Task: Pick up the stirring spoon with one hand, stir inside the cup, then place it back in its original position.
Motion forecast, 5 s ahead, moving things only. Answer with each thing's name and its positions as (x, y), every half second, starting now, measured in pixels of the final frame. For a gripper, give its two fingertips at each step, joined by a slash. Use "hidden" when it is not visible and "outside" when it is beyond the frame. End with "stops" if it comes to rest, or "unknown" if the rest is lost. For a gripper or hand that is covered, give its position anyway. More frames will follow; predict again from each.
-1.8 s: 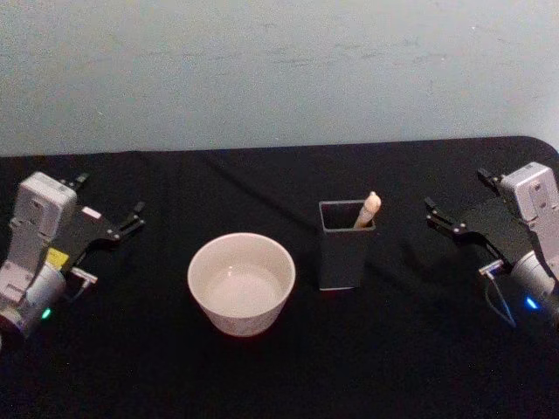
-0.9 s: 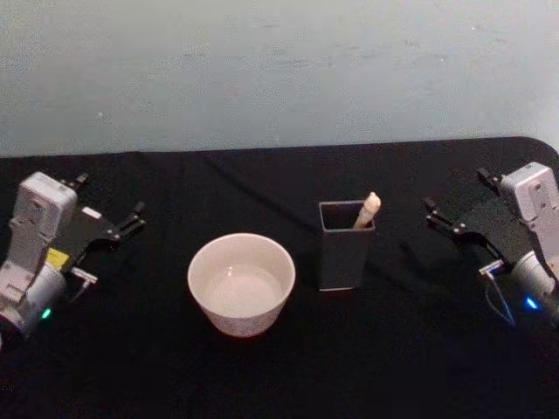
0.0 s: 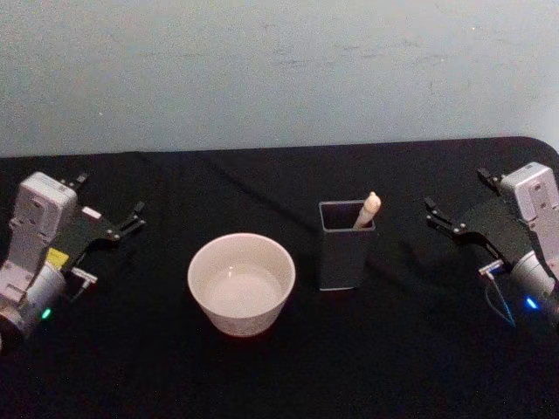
metal spoon with cream handle: (355, 232) (355, 232) (355, 232) (355, 232) (355, 232) (355, 232) (355, 233) (357, 233) (357, 229) (359, 208) (343, 200)
robot's right gripper: (432, 203)/(482, 174) (427, 203)/(477, 175) (384, 233)/(427, 201) (356, 217)/(400, 191) (340, 209)/(384, 188) (339, 209)/(384, 187) (346, 205)/(376, 189) (357, 200)/(368, 195) (357, 199)/(367, 194) (355, 174)/(365, 168) (372, 126)/(382, 121)

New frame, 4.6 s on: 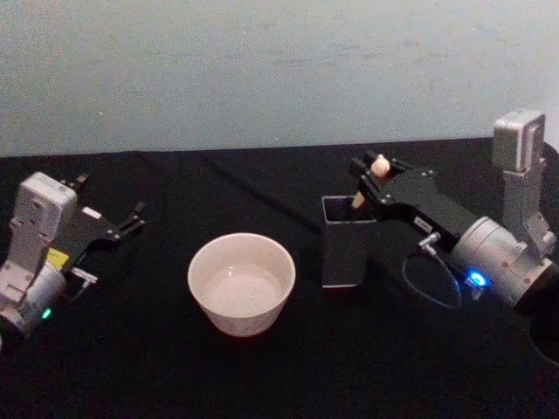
metal spoon with cream handle: (359, 203) (338, 199) (318, 195) (295, 197) (263, 222) (244, 238) (246, 241) (248, 243) (268, 257) (246, 275) (228, 261)
robot's right gripper: (358, 164)/(368, 159) (376, 119)/(386, 114) (344, 116)/(353, 110) (278, 158)/(286, 149) (236, 199)/(243, 188) (217, 207)/(224, 196) (215, 220)/(221, 209) (226, 214)/(232, 203) (247, 227)/(253, 216) (224, 249)/(230, 237) (204, 233)/(210, 222)

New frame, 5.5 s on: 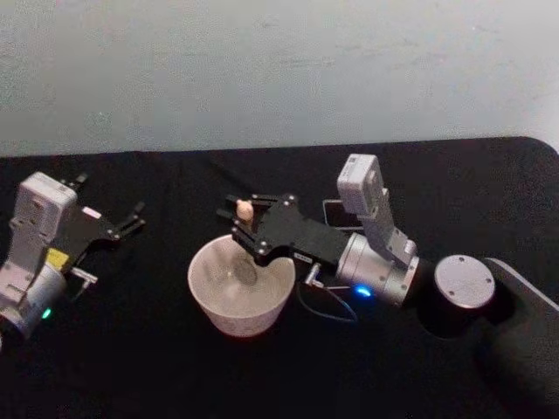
metal spoon with cream handle: (245, 243) (259, 242) (265, 259) (235, 274) (238, 247) (255, 241) (248, 257) (240, 272) (245, 259) (250, 245) (263, 253)
robot's right gripper: (223, 213)/(230, 202) (237, 211)/(244, 200) (244, 228)/(250, 217) (212, 246)/(218, 235) (216, 216)/(224, 206) (234, 209)/(241, 199) (247, 232)/(254, 221) (218, 242)/(225, 231) (214, 217)/(222, 207) (229, 208)/(236, 199) (244, 215)/(252, 206)

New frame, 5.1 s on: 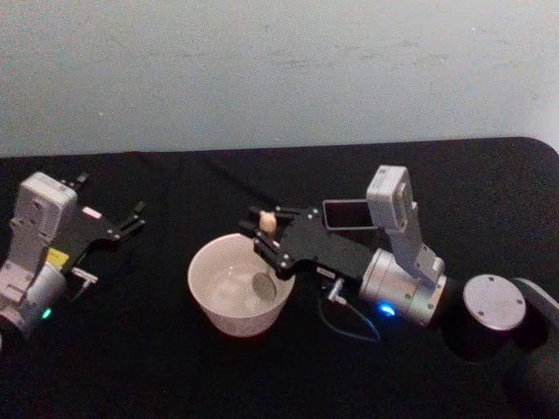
metal spoon with cream handle: (266, 256) (244, 276) (233, 253) (242, 247) (251, 240) (266, 201) (321, 147) (355, 154) (359, 177) (352, 203) (352, 218)
robot's right gripper: (245, 224)/(252, 214) (220, 248)/(227, 237) (210, 222)/(218, 212) (229, 207)/(237, 198) (230, 207)/(238, 198) (247, 166)/(255, 156) (308, 102)/(318, 94) (348, 109)/(358, 101) (345, 133)/(355, 126) (340, 158)/(350, 152) (343, 178)/(353, 173)

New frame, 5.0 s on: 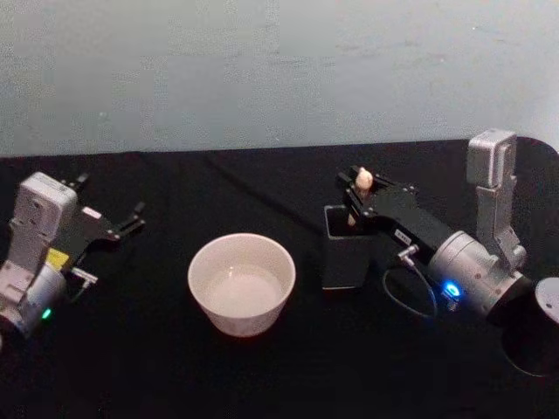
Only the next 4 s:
robot's right gripper: (343, 179)/(353, 174) (345, 184)/(355, 179) (344, 185)/(355, 180) (333, 188)/(363, 174) (328, 187)/(372, 167) (412, 107)/(467, 93) (413, 198)/(463, 185) (407, 209)/(457, 195) (408, 208)/(458, 194)

